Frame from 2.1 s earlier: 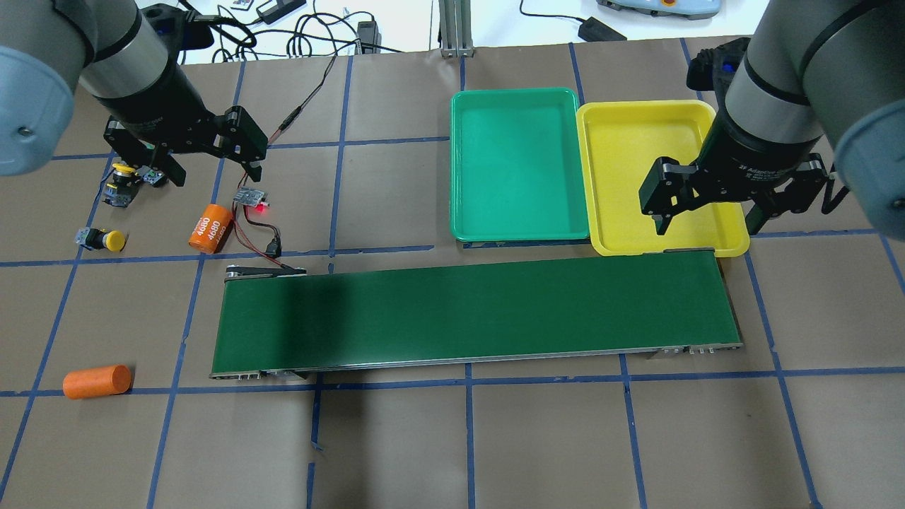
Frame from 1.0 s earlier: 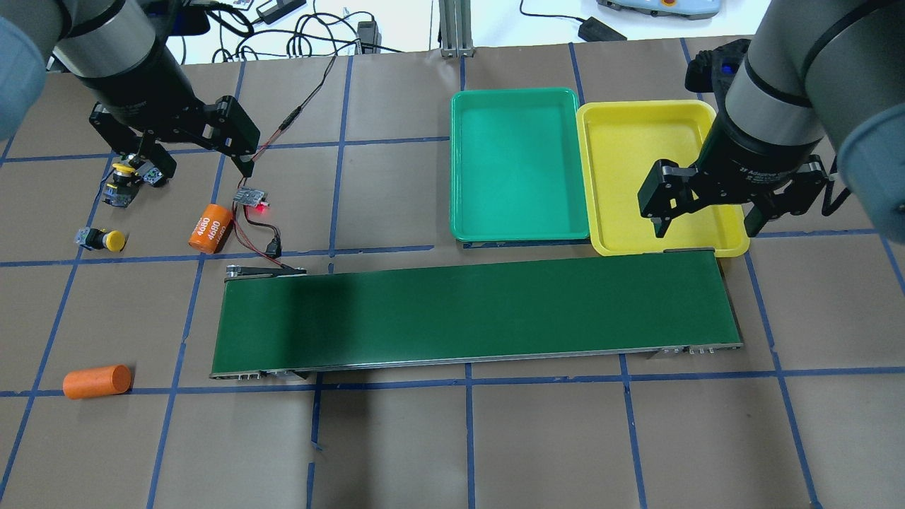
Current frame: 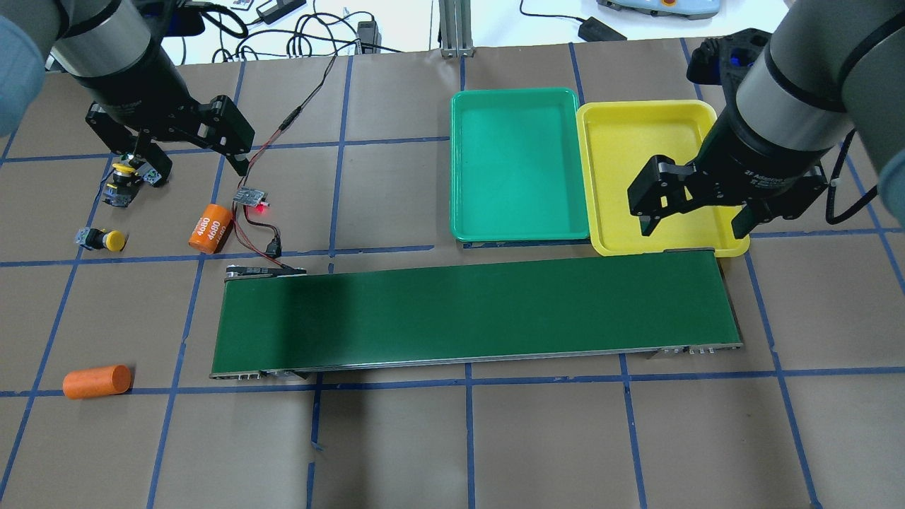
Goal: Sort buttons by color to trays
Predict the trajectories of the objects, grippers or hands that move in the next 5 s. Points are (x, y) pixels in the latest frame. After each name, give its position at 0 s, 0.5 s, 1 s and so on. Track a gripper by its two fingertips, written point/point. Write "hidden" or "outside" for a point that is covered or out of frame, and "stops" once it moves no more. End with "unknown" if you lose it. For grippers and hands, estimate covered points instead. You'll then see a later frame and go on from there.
orange cylinder marked 4680: (211, 228) (211, 228) (211, 228) (211, 228) (208, 228) (217, 225) (240, 239) (266, 272) (292, 306) (303, 314) (311, 317)
robot's left gripper: (173, 172)/(243, 171) (157, 180)/(218, 180) (174, 188)/(217, 198) (186, 212)/(225, 224) (198, 228)/(227, 236) (191, 222)/(212, 230) (254, 250)/(268, 270) (276, 298)/(282, 323) (285, 306)/(291, 333) (265, 276)/(274, 327) (168, 281)/(178, 328)
robot's right gripper: (647, 228)/(732, 231) (649, 228)/(734, 232) (652, 230)/(738, 234) (653, 231)/(738, 235) (653, 232)/(739, 236) (653, 234)/(739, 238) (653, 235)/(740, 239) (654, 237)/(740, 241) (653, 247)/(740, 251) stops

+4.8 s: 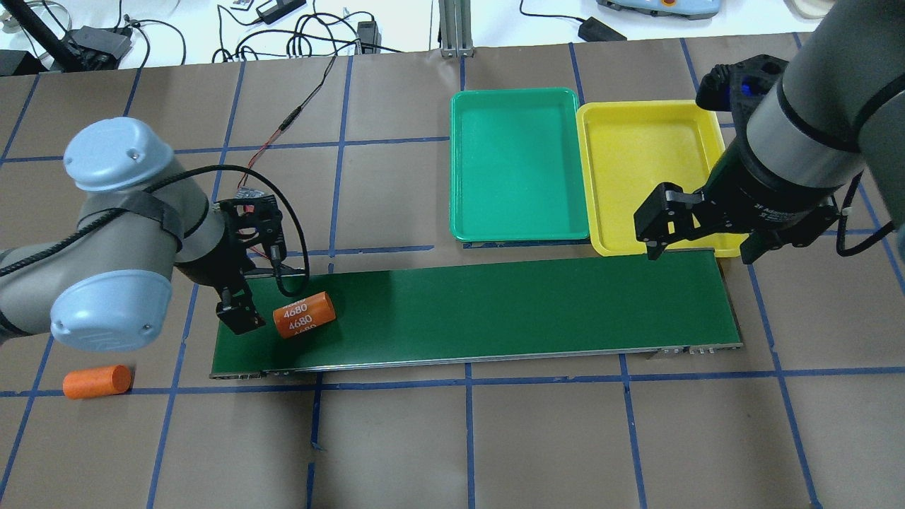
orange cylinder marked 4680: (304, 315) (321, 320) (333, 319) (344, 318) (355, 317) (365, 316) (376, 315) (386, 314) (398, 313) (411, 312) (423, 311)
plain orange cylinder: (98, 382) (98, 382) (98, 382) (97, 382) (96, 382) (114, 374) (172, 351) (231, 327) (259, 315) (282, 306) (300, 303)
robot's left gripper: (208, 272)/(218, 321) (122, 302)/(128, 348) (101, 329)/(103, 376) (107, 350)/(109, 395) (113, 362)/(114, 405) (119, 365)/(121, 389) (185, 317)/(184, 345) (266, 310)/(262, 340) (283, 318)/(279, 357) (220, 258)/(224, 312) (122, 220)/(136, 265)

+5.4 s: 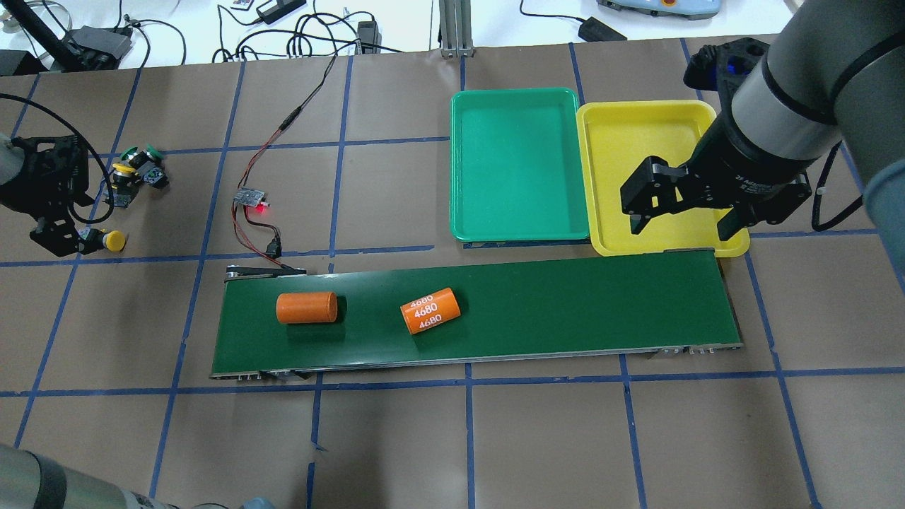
orange cylinder marked 4680: (430, 311) (441, 310) (453, 308) (464, 308) (476, 308) (487, 307) (499, 306) (511, 306) (523, 305) (534, 304) (546, 303)
plain orange cylinder: (307, 308) (317, 319) (329, 313) (340, 311) (351, 311) (363, 310) (374, 309) (386, 308) (397, 308) (408, 307) (420, 307)
yellow push button: (102, 240) (102, 240) (102, 240) (102, 242) (106, 247) (119, 256) (176, 275) (232, 294) (264, 306) (277, 312) (290, 317)
robot's left gripper: (89, 205)/(91, 248) (93, 207)/(76, 249) (97, 215)/(80, 256) (101, 228)/(90, 255) (98, 243)/(92, 261) (119, 255)/(114, 275) (190, 288)/(194, 307) (236, 301)/(243, 320) (249, 309)/(259, 333) (206, 268)/(229, 308) (100, 203)/(130, 234)
robot's right gripper: (637, 226)/(717, 233) (637, 230)/(717, 237) (657, 233)/(740, 237) (658, 233)/(741, 237) (660, 235)/(743, 237) (661, 234)/(744, 237) (662, 236)/(737, 238) (673, 240)/(720, 242) (658, 238)/(741, 241) stops

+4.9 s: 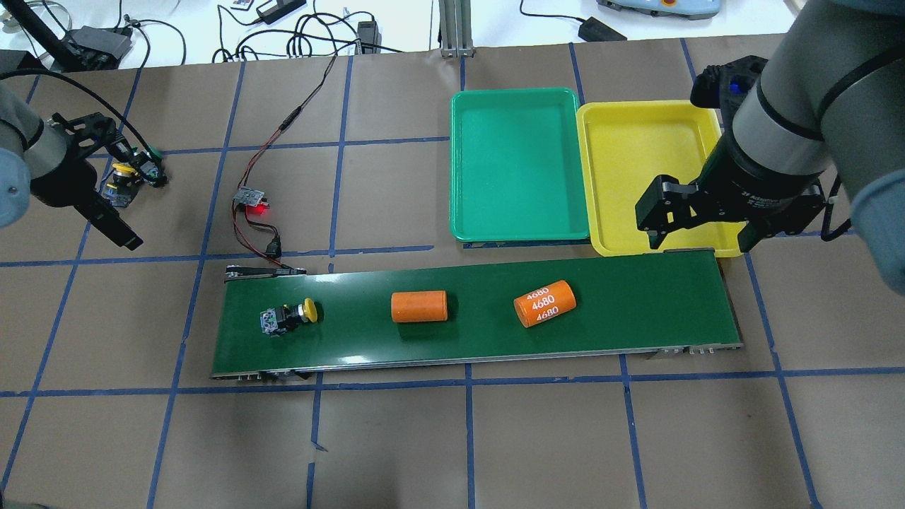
orange cylinder marked 4680: (544, 303) (557, 303) (569, 302) (582, 301) (594, 300) (606, 300) (618, 299) (632, 298) (645, 297) (656, 295) (669, 294)
plain orange cylinder: (419, 307) (431, 305) (443, 305) (455, 303) (468, 303) (480, 302) (492, 301) (505, 301) (518, 300) (529, 299) (543, 298)
yellow push button: (288, 317) (301, 316) (313, 315) (325, 315) (337, 314) (349, 312) (360, 311) (373, 310) (386, 310) (396, 310) (408, 310)
yellow push button: (120, 185) (120, 185) (120, 185) (120, 185) (123, 184) (145, 190) (226, 244) (276, 286) (312, 321) (323, 319) (335, 318)
green push button: (144, 168) (144, 168) (144, 168) (146, 170) (152, 177) (168, 202) hidden hidden hidden (168, 202) (168, 202)
robot's left gripper: (108, 211)/(137, 243) (72, 159)/(101, 187) (81, 174)/(110, 196) (104, 184)/(132, 201) (116, 185)/(127, 192) (142, 193)/(156, 197) (231, 250)/(248, 252) (286, 317)/(305, 318) (278, 312)/(316, 315) (200, 225)/(253, 223) (141, 181)/(190, 177)
robot's right gripper: (655, 241)/(737, 244) (655, 241)/(733, 245) (659, 244)/(728, 247) (653, 243)/(734, 249) (653, 245)/(735, 251) (655, 246)/(730, 251) (666, 250)/(715, 253) (655, 247)/(733, 252) stops

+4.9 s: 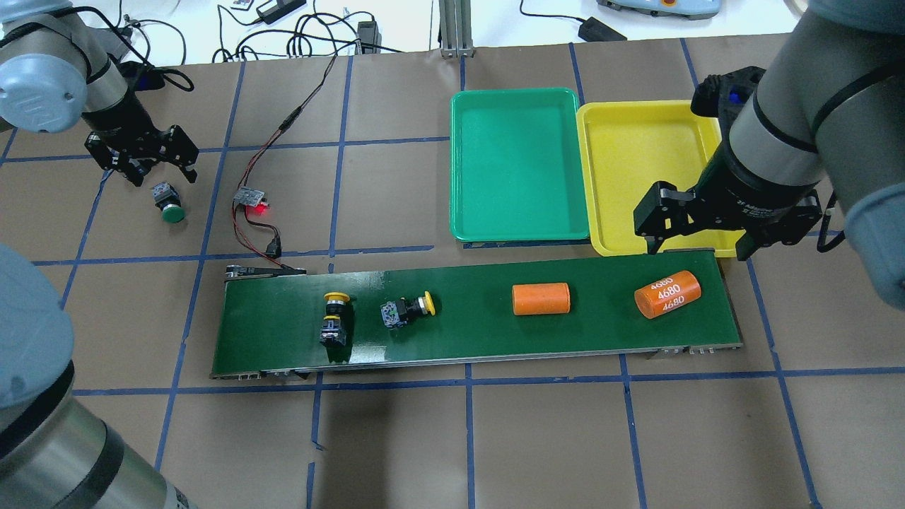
orange cylinder marked 4680: (667, 294) (678, 293) (688, 292) (700, 291) (714, 290) (731, 289) (770, 279) hidden (781, 274) stops
plain orange cylinder: (542, 298) (551, 298) (561, 297) (573, 296) (587, 296) (601, 294) (613, 294) (624, 294) (636, 293) (650, 291) (661, 291)
yellow push button: (407, 310) (418, 309) (428, 309) (440, 308) (454, 307) (467, 306) (479, 305) (490, 304) (502, 303) (514, 303) (526, 301)
yellow push button: (334, 318) (344, 318) (354, 317) (366, 316) (380, 315) (393, 315) (405, 314) (416, 314) (428, 313) (439, 312) (451, 312)
green push button: (168, 202) (168, 202) (168, 202) (174, 209) (185, 222) (282, 285) (316, 312) (308, 314) (313, 313) (323, 311) (333, 311)
robot's left gripper: (145, 183)/(194, 179) (147, 182)/(191, 177) (144, 196)/(185, 190) (160, 203)/(179, 199) (184, 225)/(205, 222) (275, 281)/(300, 279) (308, 304)/(331, 307) (291, 308)/(315, 310) (263, 279)/(314, 284) (170, 200)/(219, 203) (113, 155)/(151, 168)
robot's right gripper: (653, 247)/(735, 253) (653, 249)/(735, 259) (652, 250)/(733, 261) (639, 225)/(714, 236) (638, 222)/(713, 232) (637, 220)/(710, 237) (619, 224)/(680, 262) (572, 225)/(619, 271) (553, 231)/(591, 278) (550, 241)/(584, 287) (537, 242)/(567, 287)

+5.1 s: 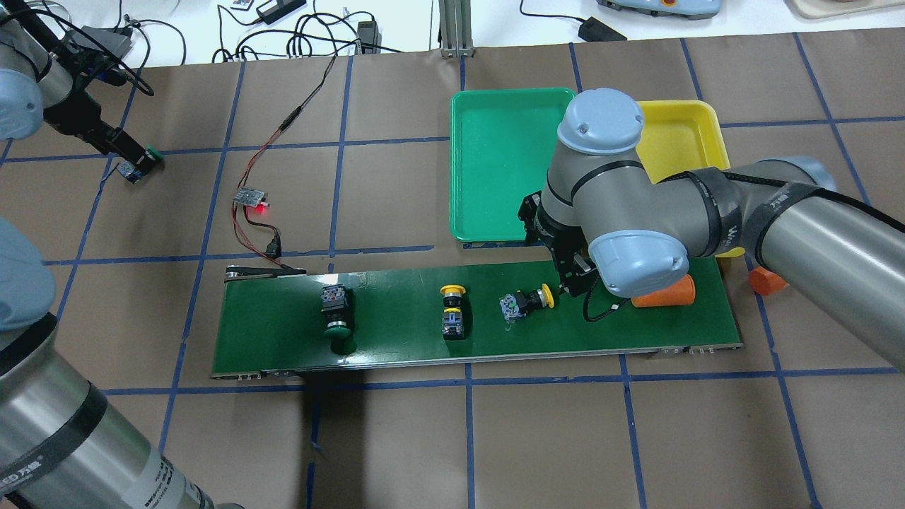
plain orange cylinder: (663, 291) (676, 290) (688, 289) (701, 287) (712, 286) (727, 285) (741, 289) (747, 296) stops
yellow push button: (527, 301) (539, 301) (548, 289) (557, 275) (609, 221) (657, 167) (655, 162) (652, 164) hidden hidden hidden
yellow push button: (452, 312) (465, 311) (477, 310) (489, 310) (501, 309) (514, 308) (525, 307) (536, 307) (548, 306) (561, 305) (567, 304)
green push button: (335, 311) (347, 311) (359, 310) (371, 310) (383, 309) (395, 308) (406, 308) (416, 307) (429, 306) (441, 305) (447, 305)
green push button: (140, 164) (140, 164) (142, 165) (145, 165) (159, 163) (192, 175) (242, 223) (277, 264) (302, 289) (325, 309) (335, 308)
robot's left gripper: (110, 151)/(145, 166) (110, 132)/(138, 154) (126, 158)/(153, 175) (127, 173)/(146, 183) (134, 173)/(147, 179) (179, 198)/(197, 201) (248, 253)/(271, 253) (293, 298)/(318, 293) (312, 313)/(337, 309) (301, 321)/(346, 314) (281, 269)/(341, 258)
robot's right gripper: (534, 244)/(563, 288) (530, 261)/(560, 305) (534, 275)/(561, 314) (549, 273)/(562, 292) (588, 210)/(604, 228) (657, 145)/(674, 160) (646, 142)/(680, 169) (606, 176)/(655, 206) (567, 226)/(626, 235) (563, 257)/(622, 257) (562, 287)/(619, 284)

